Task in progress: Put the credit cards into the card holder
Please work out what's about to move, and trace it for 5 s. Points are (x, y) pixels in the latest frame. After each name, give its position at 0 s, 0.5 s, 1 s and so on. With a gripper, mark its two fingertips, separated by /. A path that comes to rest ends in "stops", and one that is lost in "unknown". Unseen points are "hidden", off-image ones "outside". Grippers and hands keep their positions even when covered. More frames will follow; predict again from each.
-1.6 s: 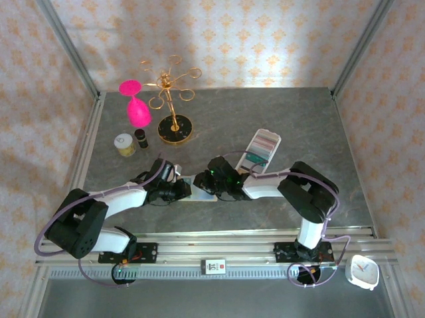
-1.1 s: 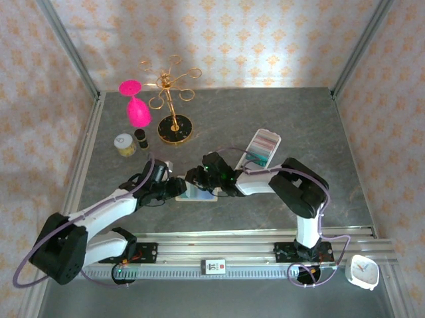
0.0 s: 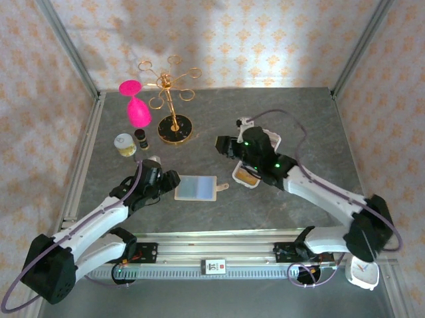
green credit card: hidden hidden hidden (256, 158) (256, 158) (256, 158) hidden hidden hidden hidden (226, 168)
robot's left gripper: (167, 181)/(177, 177) (172, 175)/(182, 169) (174, 173)/(183, 167) (174, 174)/(184, 168) (174, 174)/(184, 168) (175, 173)/(183, 168) (175, 175)/(183, 170) (174, 177)/(182, 172) (172, 179)/(185, 173) (176, 180)/(190, 176) (173, 183)/(188, 181)
robot's right gripper: (218, 139)/(227, 139) (258, 152)/(271, 140) (255, 161)/(266, 142) (253, 157)/(263, 137) (254, 158)/(262, 140) (255, 156)/(260, 144) (256, 154)/(258, 147) (257, 151)/(258, 149) (254, 158)/(254, 158) (251, 152)/(251, 152) (237, 160)/(237, 160)

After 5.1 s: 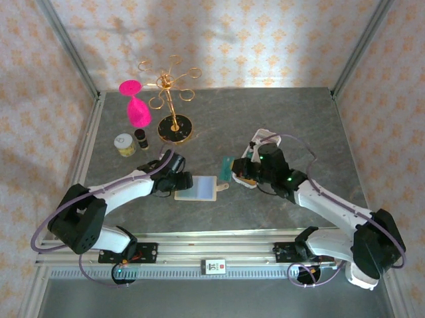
green credit card: (226, 168) (218, 174) (209, 177) (201, 180) (198, 183) (197, 186) (197, 188) (194, 189) (190, 190) (187, 189) (185, 189)
robot's left gripper: (173, 184)/(188, 182) (176, 187)/(187, 186) (178, 187)/(185, 186) (178, 188)/(185, 187) (178, 188)/(186, 187) (178, 189)/(186, 187) (175, 190)/(185, 187) (175, 188)/(180, 186) (173, 189)/(178, 187) (173, 189)/(180, 186) (175, 189)/(182, 186)
robot's right gripper: (232, 165)/(232, 165) (221, 173)/(221, 173) (215, 174)/(215, 174) (206, 176)/(206, 176) (203, 178)/(203, 178) (205, 185)/(205, 185) (205, 187)/(205, 187) (200, 187)/(200, 187) (195, 185)/(195, 185) (193, 185)/(193, 185) (189, 184)/(189, 184)

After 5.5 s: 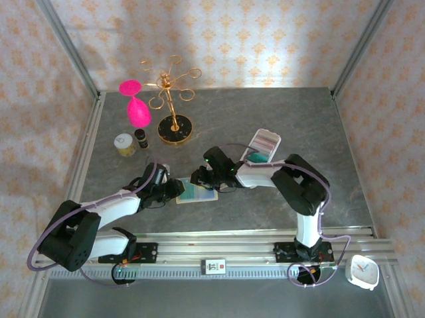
green credit card: (188, 189) (189, 190) (188, 191) (187, 192) (185, 193) (181, 195) (181, 194) (181, 194) (181, 194) (181, 194) (185, 192)
robot's left gripper: (178, 191)/(183, 188) (180, 191)/(185, 189) (181, 191)/(184, 189) (181, 191)/(184, 190) (174, 194)/(183, 191) (167, 192)/(179, 187) (166, 198)/(178, 193) (168, 197)/(178, 192) (170, 196)/(180, 192) (171, 196)/(181, 192) (179, 190)/(187, 187)
robot's right gripper: (192, 182)/(197, 184) (205, 185)/(212, 188) (200, 187)/(209, 190) (193, 183)/(202, 186) (199, 180)/(207, 183) (205, 186)/(210, 187) stops

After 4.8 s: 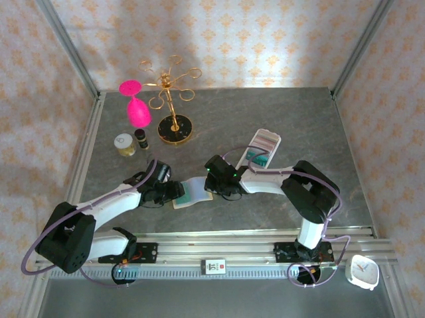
robot's left gripper: (173, 196)/(182, 192) (183, 183)/(190, 180) (194, 184)/(201, 181) (196, 187)/(199, 185) (196, 188)/(197, 187) (196, 188)/(196, 188) (192, 186)/(192, 185) (187, 189)/(187, 189) (186, 193)/(186, 192) stops
robot's right gripper: (208, 187)/(210, 188) (208, 187)/(210, 188) (208, 185)/(212, 186) (216, 183)/(221, 185) (223, 186)/(228, 188) (218, 183)/(220, 184) (215, 180)/(219, 182) (214, 182)/(218, 184) (214, 184)/(215, 185) (200, 183)/(200, 183) (196, 186)/(196, 186)

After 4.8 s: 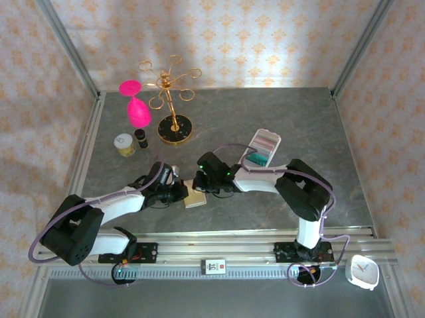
robot's left gripper: (188, 193)/(188, 193) (188, 193)/(188, 193) (188, 193)/(188, 193) (188, 193)/(188, 193) (188, 193)/(188, 193) (188, 193)/(188, 193) (184, 189)/(184, 189) (152, 170)/(163, 162) (121, 154)/(143, 142) (95, 162)/(118, 149) (108, 159)/(131, 150)
robot's right gripper: (195, 186)/(195, 187) (199, 186)/(199, 186) (195, 188)/(195, 188) (195, 188)/(195, 188) (195, 189)/(195, 189) (195, 191)/(196, 191) (196, 192)/(196, 192) (190, 182)/(199, 182) (252, 123)/(270, 128) (303, 146)/(323, 155) (288, 148)/(310, 152)

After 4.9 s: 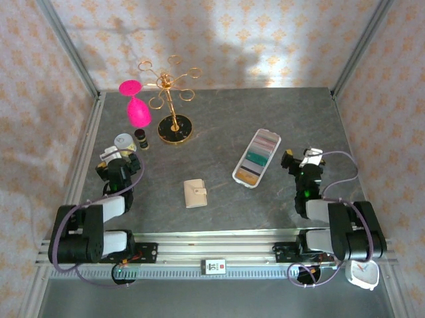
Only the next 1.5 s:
robot's left gripper: (105, 163)/(127, 153) (122, 144)/(145, 141) (121, 150)/(144, 147) (119, 149)/(142, 145)
robot's right gripper: (291, 151)/(313, 156) (286, 146)/(308, 150) stops

